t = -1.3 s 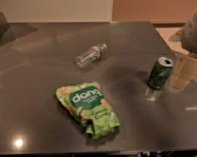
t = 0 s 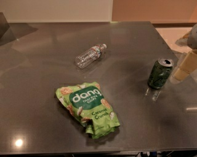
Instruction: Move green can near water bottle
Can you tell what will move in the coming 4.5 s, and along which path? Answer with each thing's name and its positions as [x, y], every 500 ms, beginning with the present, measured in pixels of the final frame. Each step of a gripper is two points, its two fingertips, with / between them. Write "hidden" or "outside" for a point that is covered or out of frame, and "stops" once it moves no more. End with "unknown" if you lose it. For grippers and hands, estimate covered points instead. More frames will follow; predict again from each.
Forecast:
green can: [160, 73] [160, 73] [160, 73] [158, 72] [153, 69] [138, 58] [123, 50] [114, 51] [110, 51] [110, 51]
robot gripper: [174, 81]/[177, 43] [169, 82]/[174, 48] [164, 82]/[169, 54] [160, 75]/[164, 58] [156, 70]/[159, 54] [140, 59]/[143, 44] [124, 51]/[126, 38] [115, 51]/[117, 38] [110, 52]/[112, 38] [110, 52]/[112, 38]

